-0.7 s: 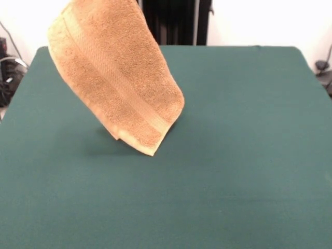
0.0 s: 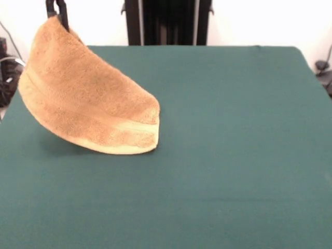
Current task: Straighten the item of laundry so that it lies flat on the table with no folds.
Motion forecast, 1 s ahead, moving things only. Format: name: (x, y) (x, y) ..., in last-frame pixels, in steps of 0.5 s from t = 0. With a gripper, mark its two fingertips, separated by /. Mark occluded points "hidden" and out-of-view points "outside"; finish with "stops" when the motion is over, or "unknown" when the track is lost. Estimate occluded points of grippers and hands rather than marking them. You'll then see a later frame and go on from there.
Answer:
orange towel: (83, 96) (65, 88) (49, 81)
black gripper: (58, 30)/(66, 31) (25, 21)/(33, 21) (6, 9)/(15, 9)

